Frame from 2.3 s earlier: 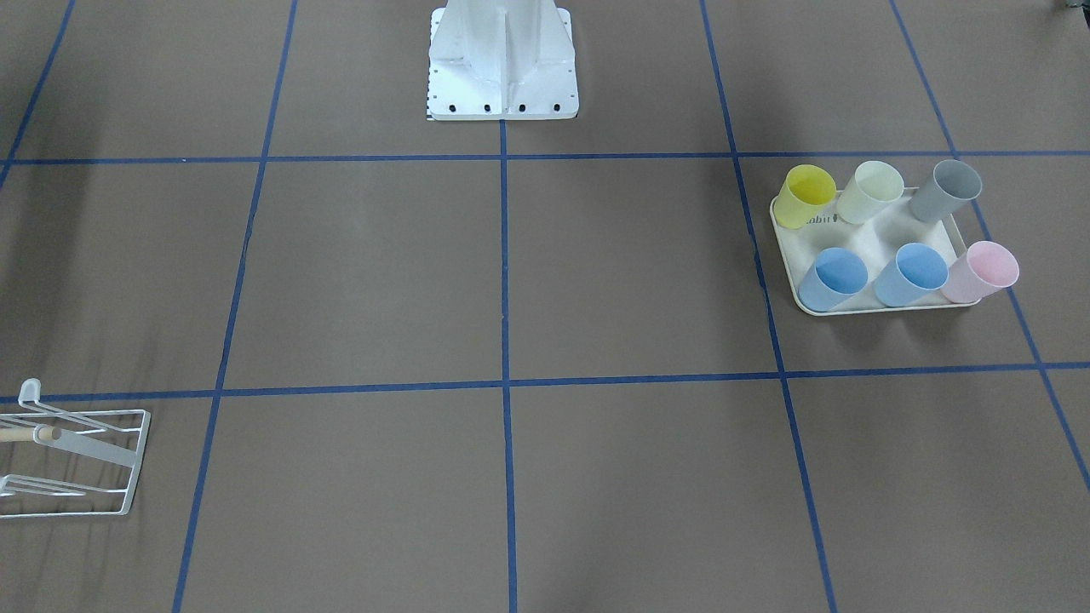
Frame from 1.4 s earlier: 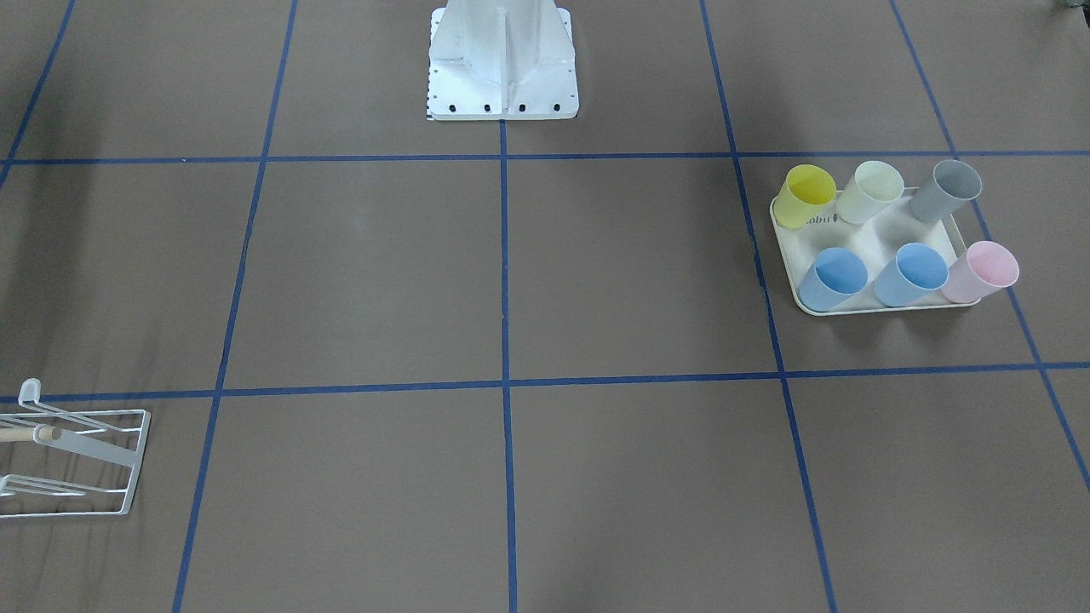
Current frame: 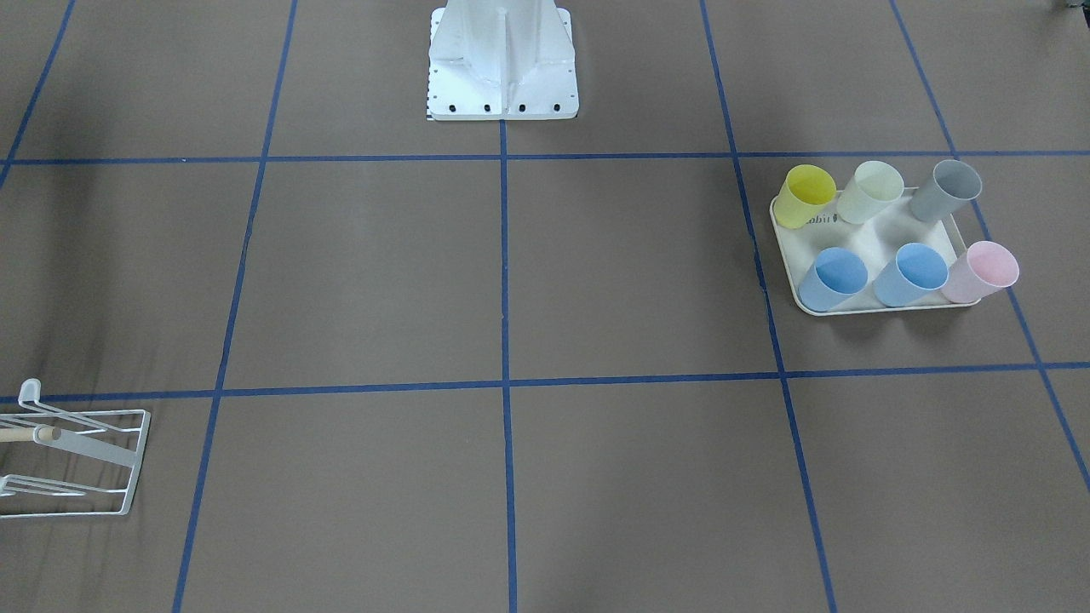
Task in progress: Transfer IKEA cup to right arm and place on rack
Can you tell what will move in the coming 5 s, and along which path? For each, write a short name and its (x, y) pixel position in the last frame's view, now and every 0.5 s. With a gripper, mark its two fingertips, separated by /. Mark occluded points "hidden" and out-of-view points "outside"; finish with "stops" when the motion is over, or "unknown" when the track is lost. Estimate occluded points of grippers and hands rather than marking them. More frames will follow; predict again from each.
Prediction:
pink cup: (979, 272) (979, 272) (979, 272) (979, 272) (979, 272) (986, 272) (995, 272) (1004, 272) (993, 224) (944, 173) (784, 121)
robot's left gripper: outside outside outside/(1046, 259) (1071, 295)/(1005, 269) (1050, 295)/(996, 272) (1016, 291)/(995, 282) (1003, 285)/(1001, 284) (1032, 279)/(1031, 278) outside (991, 169)/(989, 167) (736, 95)/(734, 93)
robot's right gripper: outside outside (22, 191)/outside (38, 190)/outside (38, 191)/outside (38, 192)/outside (39, 192)/outside (45, 193)/outside (71, 206)/outside (148, 212)/(80, 271) (290, 188)/(241, 251)

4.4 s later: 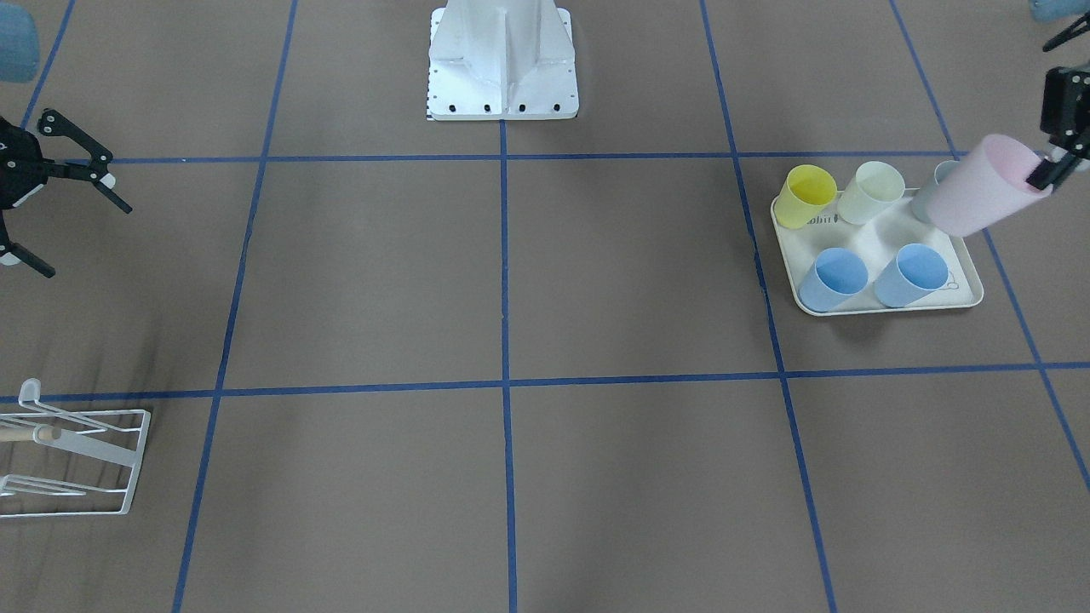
pink cup: (984, 186) (825, 134) (665, 82) (566, 61) (539, 77) (517, 89) (516, 93) (515, 97) stops
robot's left gripper: (1045, 190)/(1042, 189) (792, 114)/(791, 113) (652, 69)/(651, 67) (592, 85)/(591, 83) (568, 103)/(567, 102) (556, 111)/(554, 109) (553, 116)/(551, 115) stops
robot's right gripper: (124, 211)/(52, 270) (256, 194)/(203, 258) (384, 170)/(347, 228) (484, 132)/(455, 186) (513, 106)/(487, 158) (516, 96)/(491, 150) (517, 92)/(491, 146) (517, 96)/(491, 148) (516, 99)/(492, 147) stops

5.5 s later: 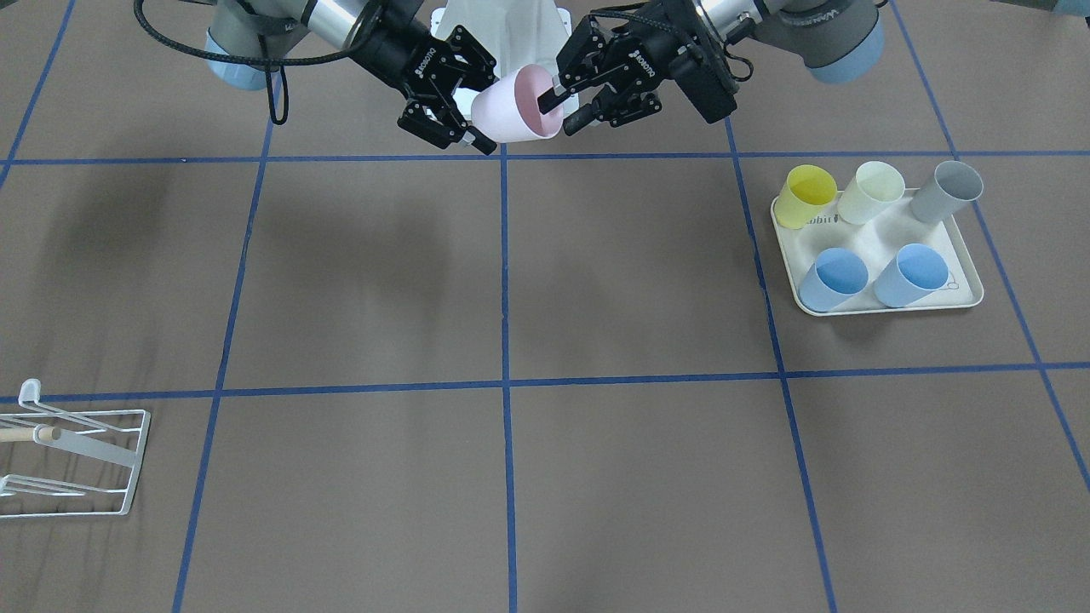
pink cup: (516, 106) (493, 138) (423, 201) (337, 269) hidden hidden hidden hidden hidden hidden hidden
robot's left gripper: (562, 125)/(546, 111) (600, 130)/(555, 85) (687, 168)/(640, 124) (763, 190)/(711, 146) (776, 192)/(724, 148) stops
robot's right gripper: (512, 110)/(494, 146) (504, 121)/(484, 157) (421, 196)/(393, 233) (260, 275)/(222, 312) (5, 303)/outside outside outside outside outside outside outside

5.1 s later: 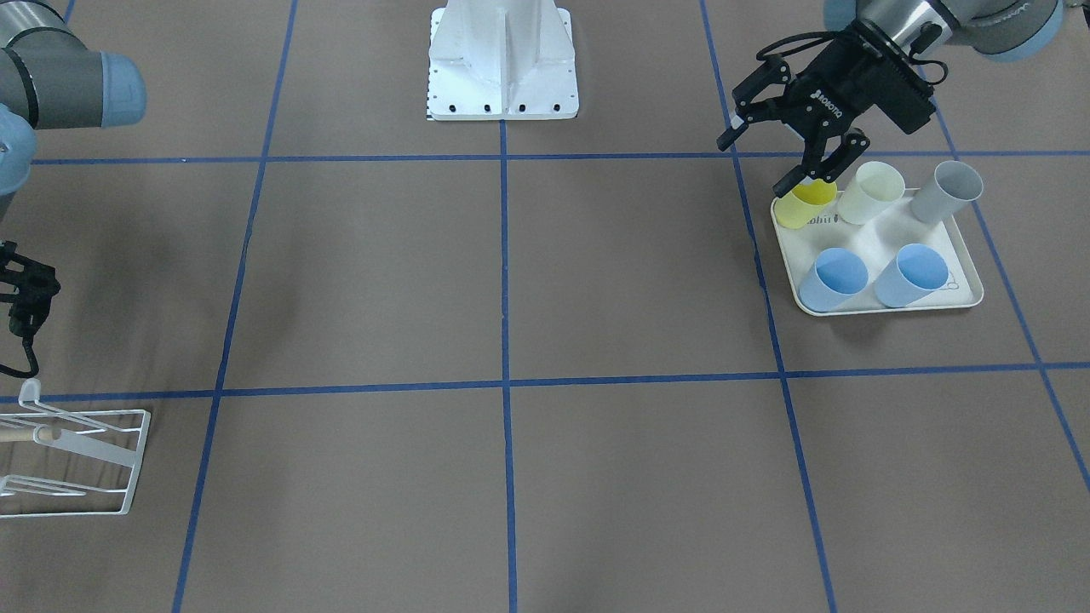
robot's left gripper: (774, 191)/(722, 148) (774, 191)/(722, 148) (774, 191)/(722, 148) (798, 197)/(745, 157) (896, 228)/(834, 198) (966, 276)/(898, 257) (994, 294)/(929, 275) (996, 290)/(935, 273) (968, 290)/(939, 281) (955, 284)/(927, 274) (938, 277)/(936, 277)
robot's right gripper: outside outside outside outside (28, 321)/outside (171, 276)/(109, 327) (220, 259)/(160, 309) stops

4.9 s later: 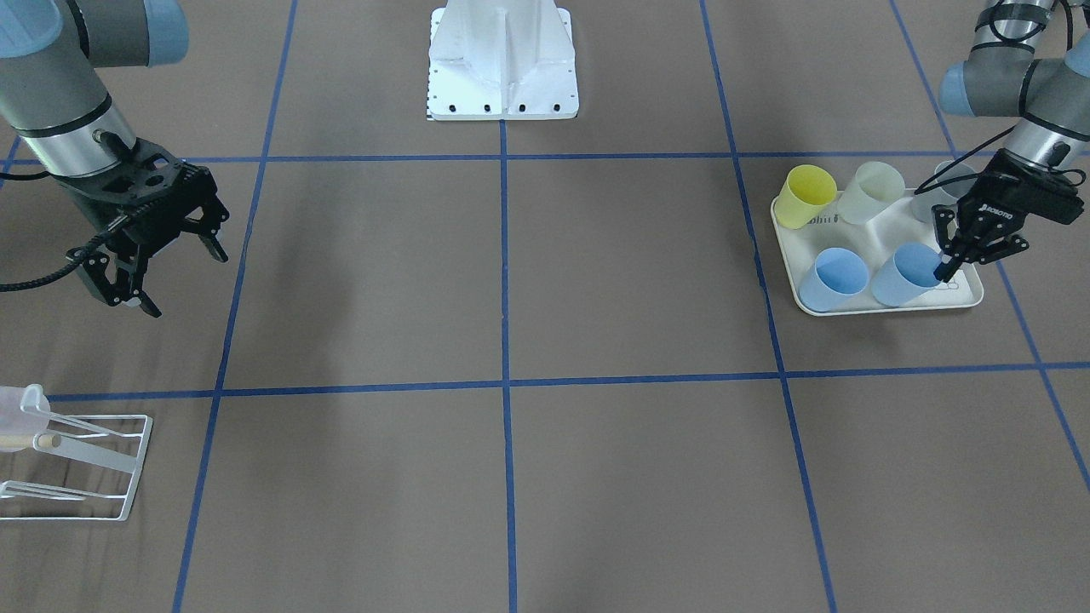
blue cup: (908, 274) (920, 245) (932, 216) (868, 173) (715, 113) (631, 116) (567, 138) (517, 154) (516, 148) stops
robot's left gripper: (940, 279)/(936, 278) (954, 271)/(953, 271) (1002, 243)/(1001, 243) (941, 176)/(941, 176) (763, 127)/(762, 126) (622, 121)/(622, 120) (562, 163)/(561, 162) (555, 169)/(555, 168) (556, 164)/(555, 164) (551, 158)/(550, 157) (548, 159)/(548, 158)
robot's right gripper: (220, 261)/(160, 311) (225, 260)/(166, 310) (259, 255)/(206, 306) (331, 242)/(287, 294) (410, 208)/(372, 260) (475, 167)/(443, 216) (502, 144)/(473, 193) (511, 134)/(483, 184) stops

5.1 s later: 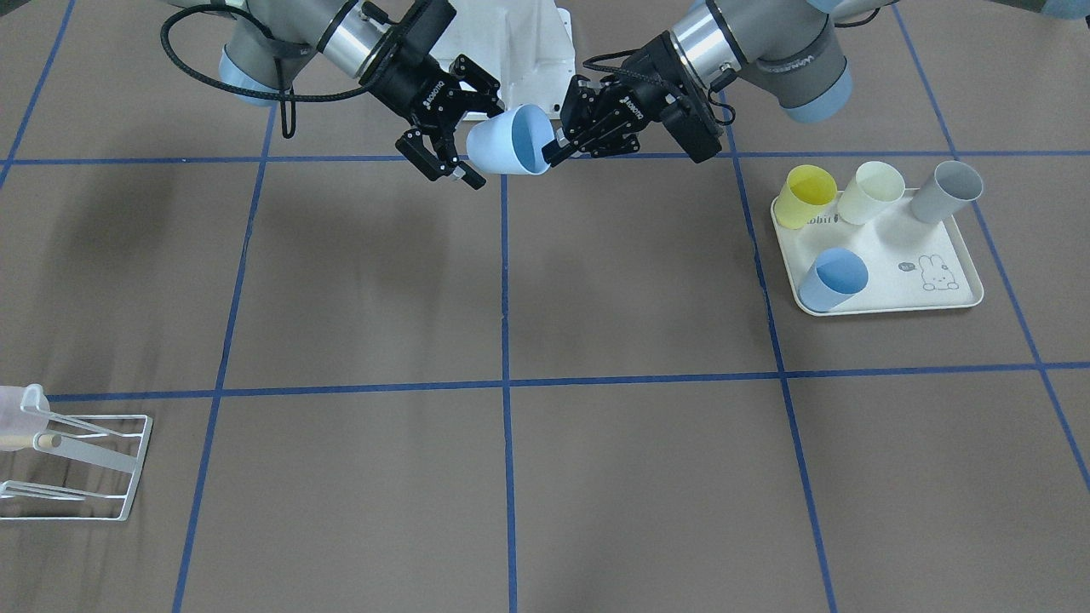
blue cup: (511, 141) (511, 140) (493, 163) (462, 203) (352, 252) (193, 308) (46, 359) hidden hidden hidden hidden
robot's left gripper: (548, 159)/(548, 158) (548, 156)/(547, 156) (555, 155)/(541, 141) (652, 195)/(609, 156) (710, 218)/(664, 179) stops
robot's right gripper: (512, 131)/(483, 181) (513, 139)/(491, 177) (511, 139)/(490, 174) (486, 172)/(460, 207) (384, 271)/(345, 302) (204, 327)/(153, 357) outside outside outside outside outside

